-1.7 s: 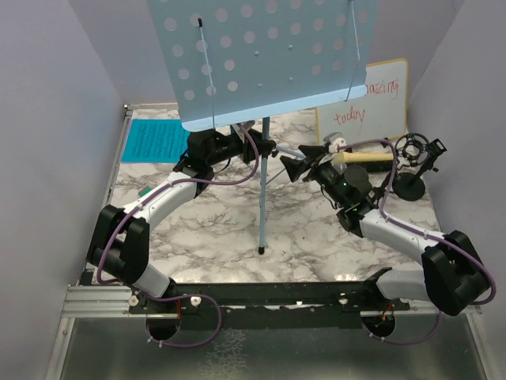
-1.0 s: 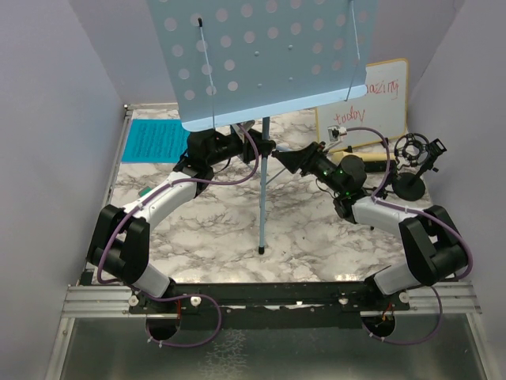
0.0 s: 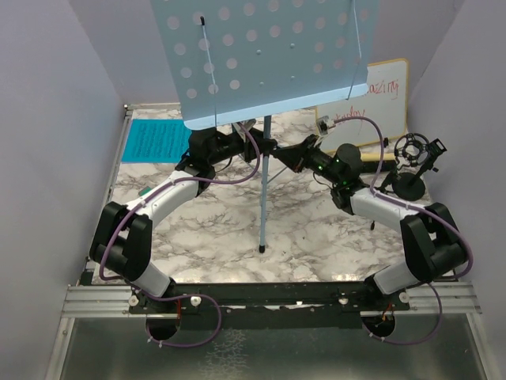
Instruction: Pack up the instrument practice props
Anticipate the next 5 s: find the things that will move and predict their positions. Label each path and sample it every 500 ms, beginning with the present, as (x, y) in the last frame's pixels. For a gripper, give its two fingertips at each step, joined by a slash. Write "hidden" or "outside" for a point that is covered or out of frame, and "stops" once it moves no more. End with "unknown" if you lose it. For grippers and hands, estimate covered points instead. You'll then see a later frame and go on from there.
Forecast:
robot's right gripper: (275, 151)/(276, 150) (278, 154)/(279, 152) (279, 154)/(279, 151) (278, 166)/(295, 149) (283, 153)/(296, 151) (277, 150)/(283, 151) (278, 151)/(282, 150) (280, 152)/(283, 149) (281, 171)/(283, 167) (277, 160)/(288, 149) (276, 153)/(282, 147)

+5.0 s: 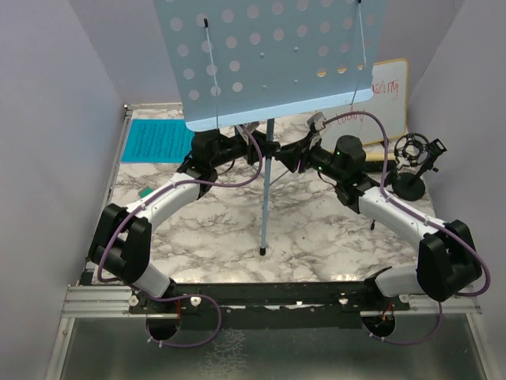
light blue music stand: (270, 89) (270, 89) (270, 90) (270, 91) (269, 91) (268, 90) (266, 91) (261, 92) (255, 94) (249, 97) (248, 98)
robot's left gripper: (274, 141)/(277, 146) (274, 141)/(277, 146) (274, 142)/(277, 146) (274, 142)/(277, 147) (273, 142)/(276, 147) (273, 142)/(276, 147) (271, 142)/(274, 147) (266, 142)/(270, 145) (265, 142)/(270, 145) (255, 143)/(264, 150) (249, 133)/(258, 142)
robot's right gripper: (276, 153)/(282, 147) (275, 156)/(279, 149) (275, 157)/(278, 151) (274, 160)/(276, 153) (264, 186)/(264, 175) (268, 184)/(276, 168) (265, 165)/(279, 151) (260, 182)/(273, 173) (256, 183)/(258, 182) (255, 186)/(257, 185) (254, 188)/(256, 186)

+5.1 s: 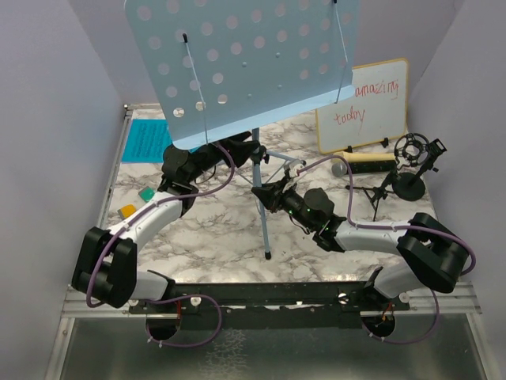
light blue music stand: (248, 98) (247, 100) (250, 103) (253, 104) (256, 104) (257, 107) (248, 105) (241, 103) (238, 101) (234, 101) (226, 110)
robot's left gripper: (250, 132)/(259, 141) (254, 114)/(260, 123) (260, 115)/(261, 118) (266, 125)/(267, 128) (273, 137)/(274, 140) (273, 141)/(275, 144) (265, 136)/(268, 138) (254, 129)/(257, 131) (247, 126)/(250, 127) (256, 133)/(259, 134) (252, 141)/(254, 141)
robot's right gripper: (253, 188)/(256, 186) (253, 188)/(255, 186) (255, 189)/(258, 187) (261, 187)/(264, 185) (265, 182)/(267, 180) (266, 185)/(269, 182) (256, 183)/(269, 171) (242, 172)/(259, 159) (236, 165)/(253, 155) (243, 174)/(256, 163) (244, 189)/(255, 178)

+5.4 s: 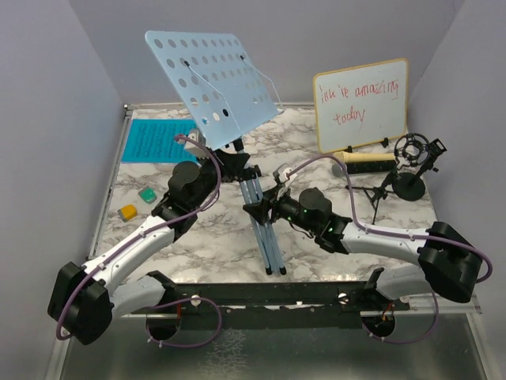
light blue music stand: (226, 127) (246, 150) (262, 152) (268, 161) (268, 168) (268, 172) (263, 175) stops
robot's left gripper: (246, 155)/(249, 155) (253, 170)/(255, 170) (265, 170)/(267, 169) (275, 177)/(277, 176) (276, 181)/(278, 180) (271, 189)/(277, 187) (244, 192)/(251, 188) (201, 171)/(219, 164) (147, 171)/(177, 165) (118, 190)/(149, 181) (111, 194)/(142, 184)
robot's right gripper: (243, 207)/(253, 197) (249, 216)/(259, 208) (258, 213)/(270, 206) (269, 216)/(281, 210) (274, 219)/(284, 213) (277, 219)/(285, 215) (284, 216)/(286, 215) (283, 216)/(295, 213) (297, 204)/(325, 201) (382, 183)/(409, 194) (400, 191)/(426, 201)

